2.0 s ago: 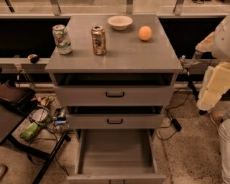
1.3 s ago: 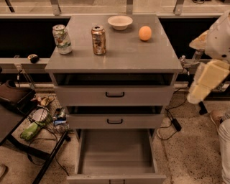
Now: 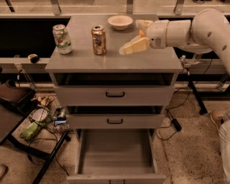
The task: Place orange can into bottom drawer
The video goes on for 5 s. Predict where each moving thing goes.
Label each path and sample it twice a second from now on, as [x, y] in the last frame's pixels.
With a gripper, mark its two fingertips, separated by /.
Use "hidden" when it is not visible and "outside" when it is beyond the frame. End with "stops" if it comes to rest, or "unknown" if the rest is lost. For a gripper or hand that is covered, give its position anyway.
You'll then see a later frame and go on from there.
orange soda can: [99, 40] [99, 40] [99, 40] [99, 40] [99, 40] [99, 40] [98, 40] [98, 40] [97, 34] [111, 19] [120, 37]
robot gripper: [121, 52]/[137, 23] [110, 44]/[126, 17] [98, 37]/[116, 11] [91, 35]/[109, 11] [88, 36]/[106, 16] [86, 36]/[99, 22] [86, 35]/[93, 27] [88, 34]/[93, 27] [86, 27]/[91, 19] [96, 10]/[102, 5] [105, 28]/[111, 22]

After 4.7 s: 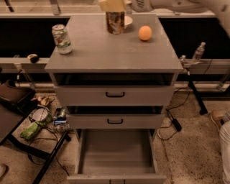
orange soda can: [115, 14] [122, 48] [129, 83] [134, 111] [134, 128] [131, 132] [125, 140] [119, 146] [116, 151] [113, 155] [110, 157]
robot gripper: [100, 4]/[105, 0] [108, 40]/[114, 33] [116, 76]/[123, 67] [122, 107]/[130, 96] [124, 124]/[132, 115] [121, 128]/[129, 118] [115, 137]/[123, 128] [111, 144]/[118, 135] [109, 149]/[115, 140] [106, 153]/[112, 145] [103, 155]/[109, 147]

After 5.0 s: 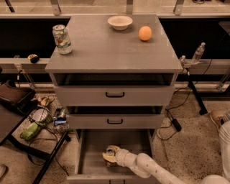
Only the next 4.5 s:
robot gripper: [103, 155]/[109, 147] [102, 154]/[108, 146] [102, 154]/[108, 146] [102, 154]/[108, 146] [101, 157]/[110, 145] [101, 160]/[113, 144] [101, 164]/[116, 142] [109, 167]/[125, 143] [117, 172]/[130, 146] [121, 176]/[133, 148]

